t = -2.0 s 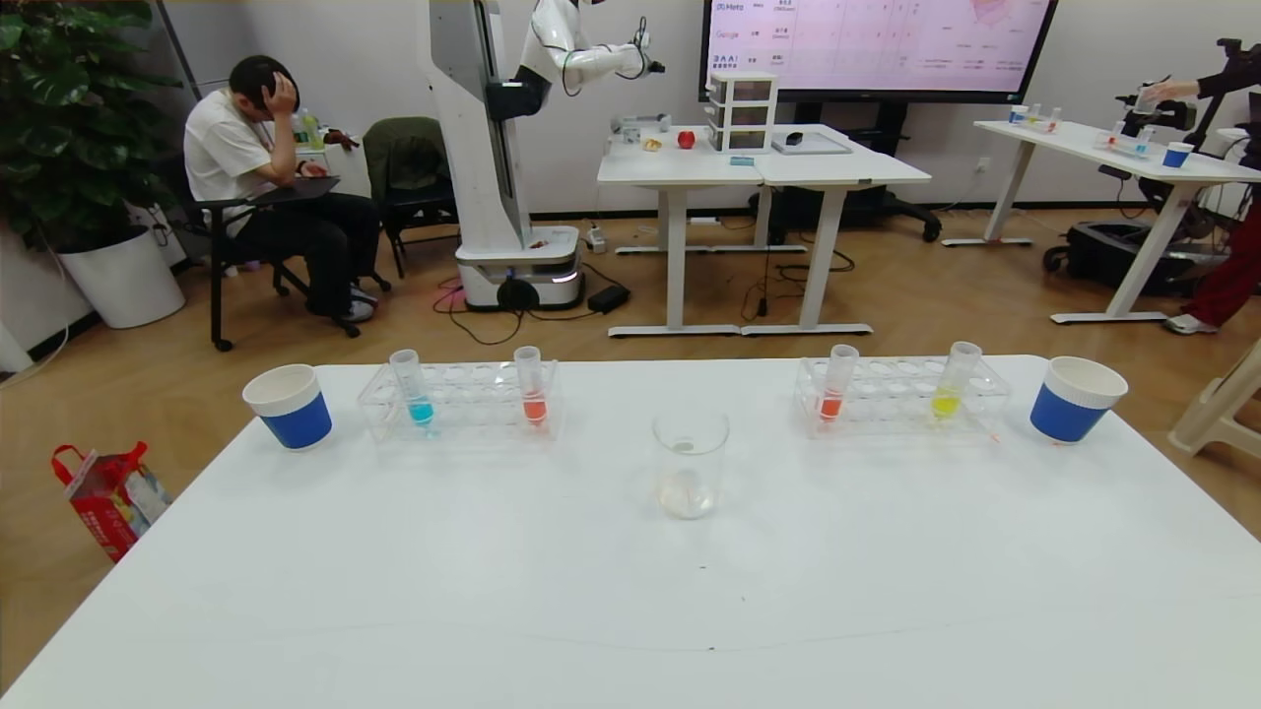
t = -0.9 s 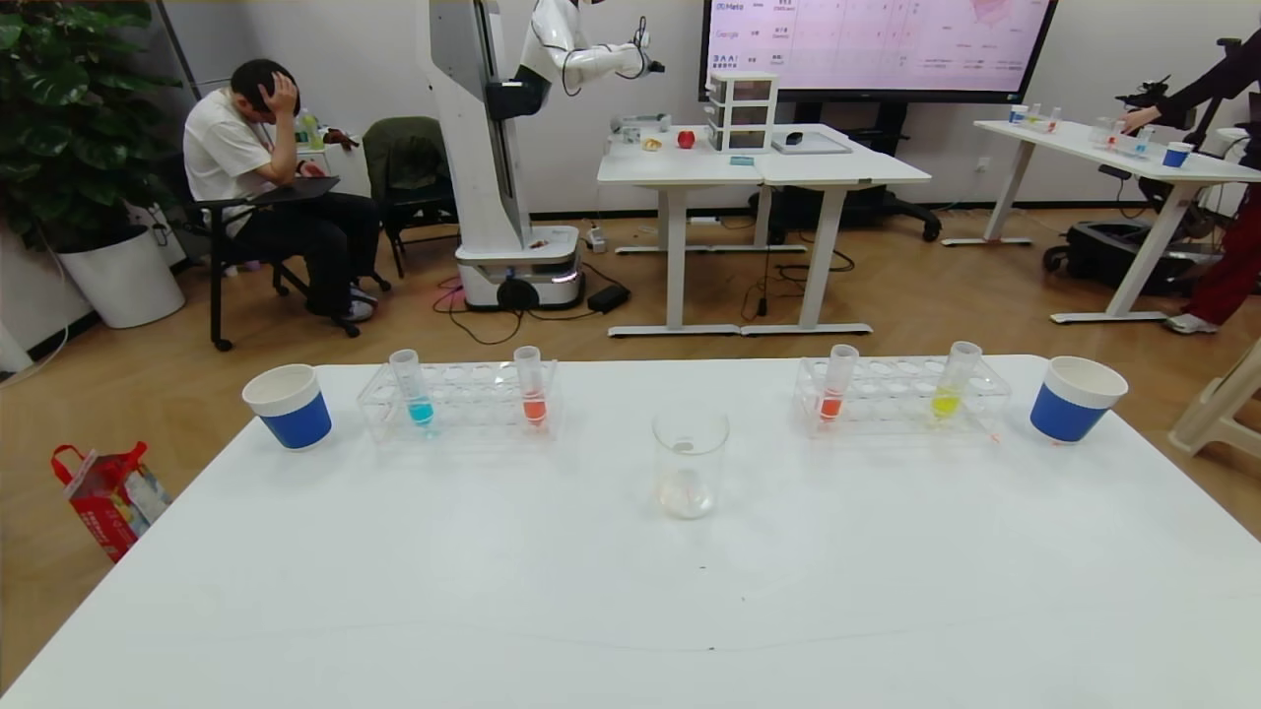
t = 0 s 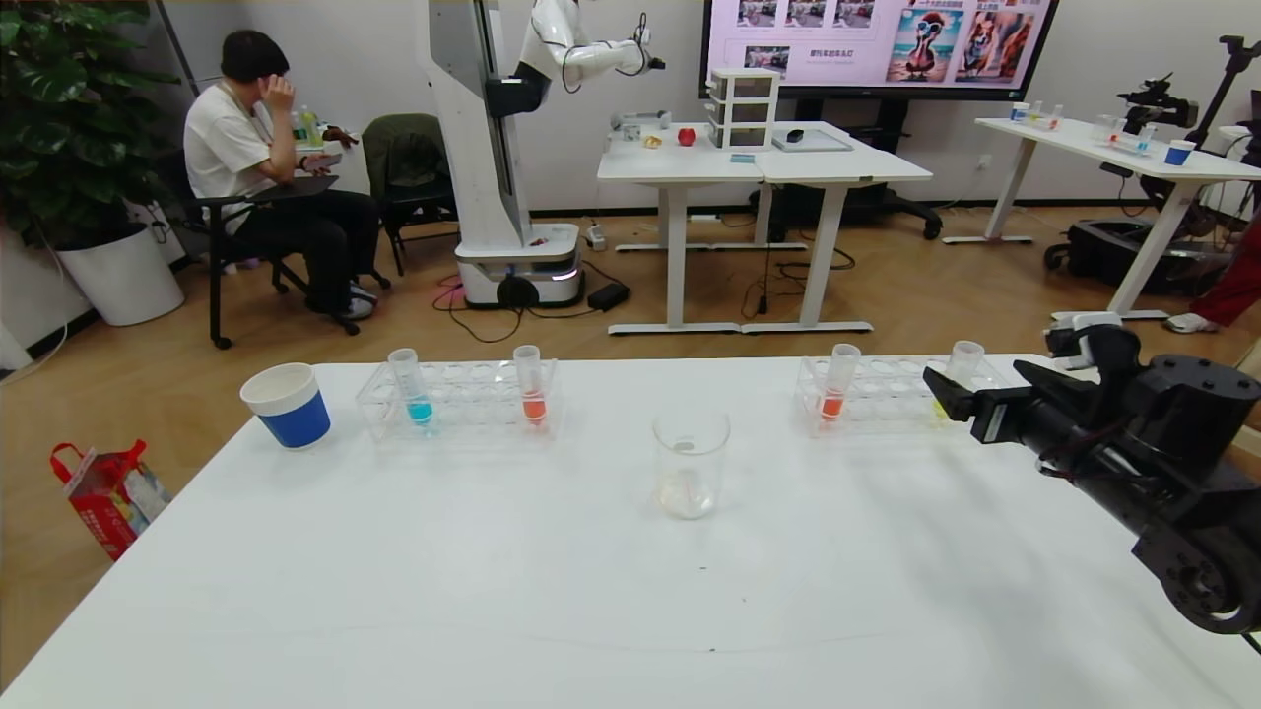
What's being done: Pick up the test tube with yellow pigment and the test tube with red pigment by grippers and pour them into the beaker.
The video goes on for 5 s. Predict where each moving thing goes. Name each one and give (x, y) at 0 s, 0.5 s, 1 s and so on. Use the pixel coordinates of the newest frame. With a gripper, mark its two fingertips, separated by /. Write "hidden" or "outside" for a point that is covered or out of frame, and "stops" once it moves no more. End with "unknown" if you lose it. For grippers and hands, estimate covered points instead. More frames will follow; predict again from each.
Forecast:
test tube with yellow pigment: (954, 384) (954, 384) (954, 384) (954, 384) (958, 378) (972, 336) (955, 295) (851, 282) (768, 294) (729, 330) (712, 343)
robot's right gripper: (940, 359)/(1024, 356) (933, 383)/(1011, 381) (923, 362)/(994, 358) (924, 351)/(985, 346) (946, 347)/(964, 345) (963, 305)/(982, 303) (953, 260)/(973, 257) (837, 239)/(856, 229) (710, 281)/(725, 261) (690, 327)/(699, 302) (686, 340)/(692, 316)

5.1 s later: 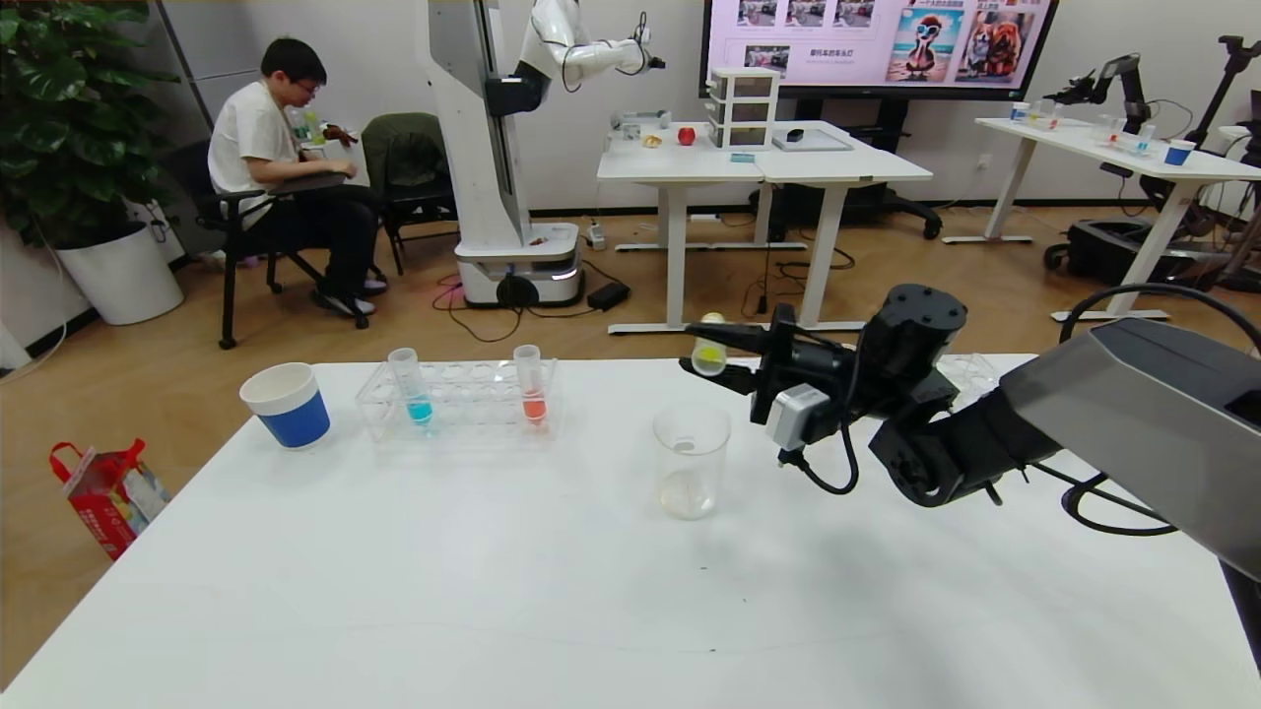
test tube with yellow pigment: (709, 345) (705, 347) (703, 348) (703, 346) (701, 348) (703, 347) (703, 335) (733, 285) (773, 310) (822, 362) (933, 345)
robot's right gripper: (682, 346)/(688, 322) (678, 351)/(682, 329) (676, 354)/(679, 334) (676, 350)/(679, 330) (673, 356)/(675, 338) (676, 357)/(678, 341) (669, 361)/(672, 342) (695, 282)/(705, 256) (745, 271)/(766, 256) (799, 331)/(819, 324) (915, 304)/(935, 299)

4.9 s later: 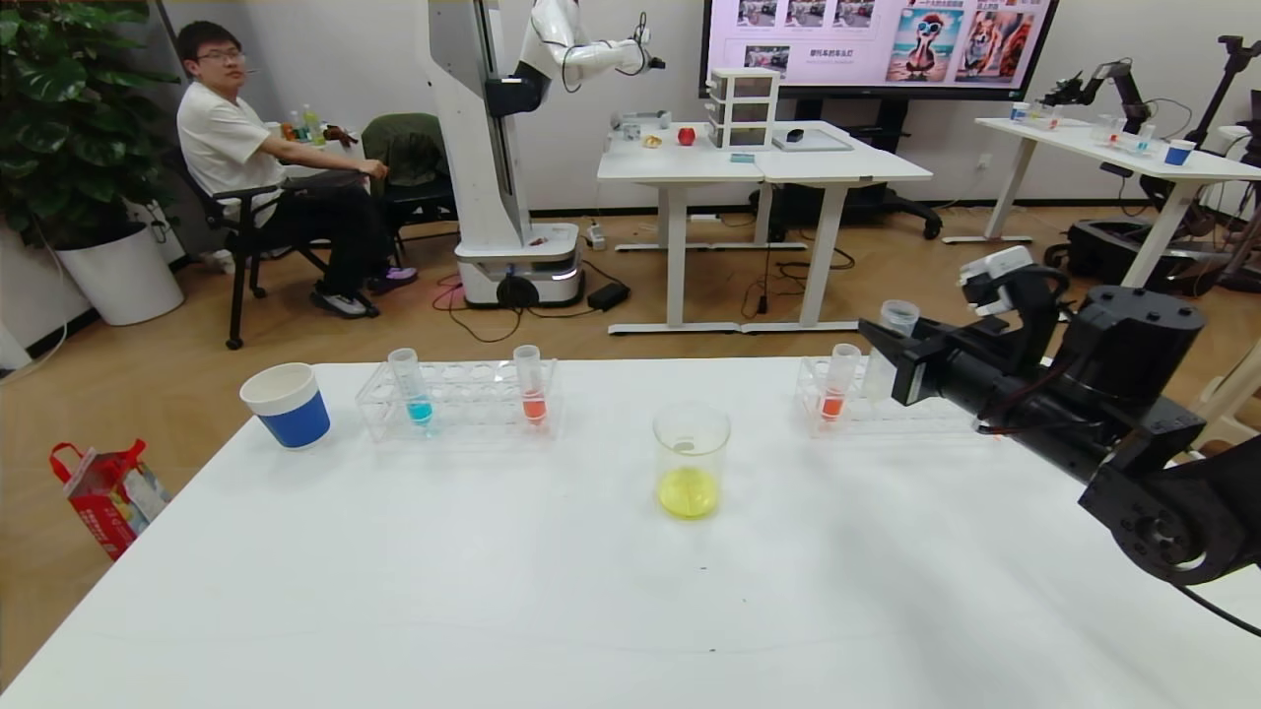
test tube with yellow pigment: (887, 353) (1062, 325) (1127, 325) (1111, 354) (1096, 371) (1097, 371) (1095, 377) (1090, 384) stops
robot's right gripper: (872, 313)/(892, 307) (1046, 287)/(1068, 284) (1124, 286)/(1148, 285) (1101, 314)/(1123, 314) (1088, 334)/(1109, 334) (1089, 336)/(1110, 335) (1085, 340)/(1117, 339) (1056, 330)/(1135, 328) (954, 263)/(1030, 261) (944, 209)/(1034, 202) outside

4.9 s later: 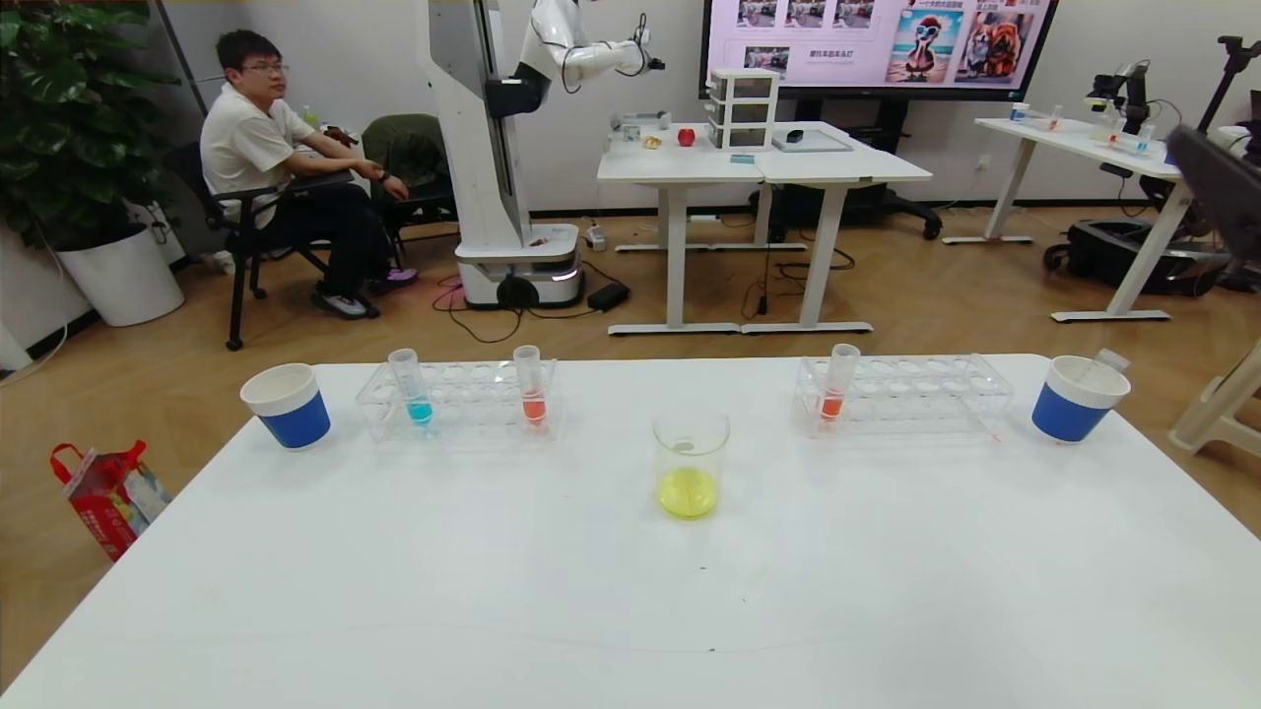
robot's left gripper: outside outside outside outside outside outside (14, 404)/(169, 408) (270, 343)/(384, 336) (429, 376)/(520, 373) (472, 380)/(555, 379) (493, 361)/(571, 359)
robot's right gripper: (1209, 118)/outside outside outside outside stops

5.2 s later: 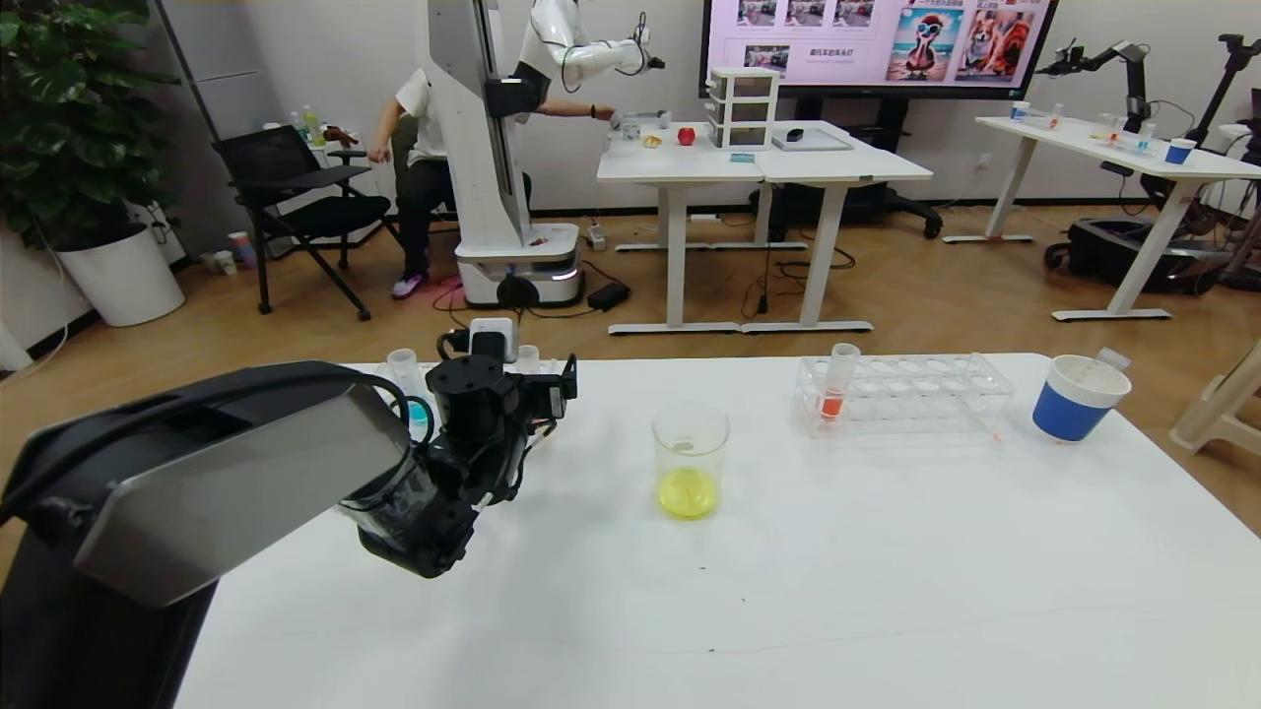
test tube with red pigment: (532, 388) (532, 387) (531, 371) (546, 346) (599, 340) (652, 333) (665, 341) (673, 348) (656, 339) stops
robot's left gripper: (496, 360)/(573, 360) (528, 358)/(541, 358) (524, 342)/(545, 343) (518, 299)/(541, 300) (564, 283)/(585, 288) (672, 297)/(688, 317) (701, 329)/(710, 354) (704, 332)/(708, 357) (693, 334)/(693, 357) stops

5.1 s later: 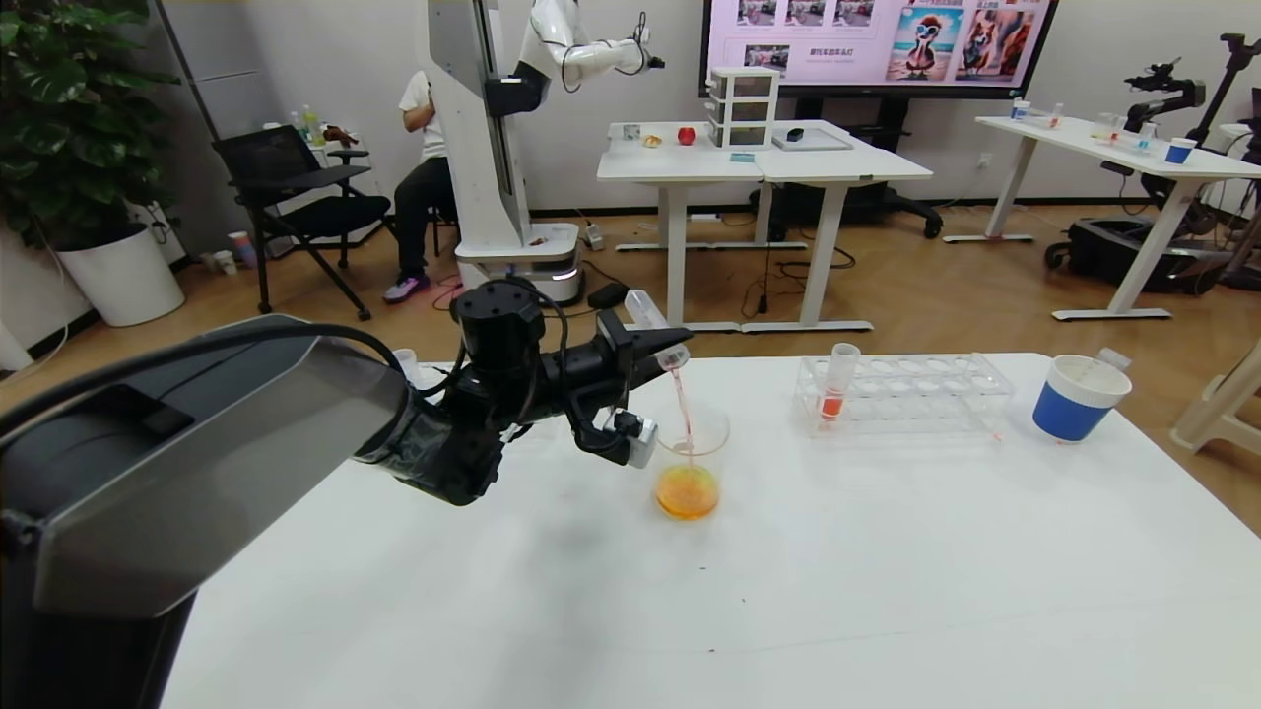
test tube with red pigment: (656, 331) (654, 319) (653, 306) (622, 298) (562, 293) (475, 290) (272, 286) (241, 313) (268, 358) (278, 382) (282, 396)
robot's left gripper: (698, 338)/(694, 355) (703, 343)/(698, 359) (697, 320)/(697, 341) (642, 253)/(661, 269) (556, 273)/(579, 271) (461, 254)/(484, 251) (260, 249)/(284, 245) (227, 281)/(251, 276) (257, 325)/(280, 322) (264, 345)/(286, 341) (230, 344)/(314, 330)

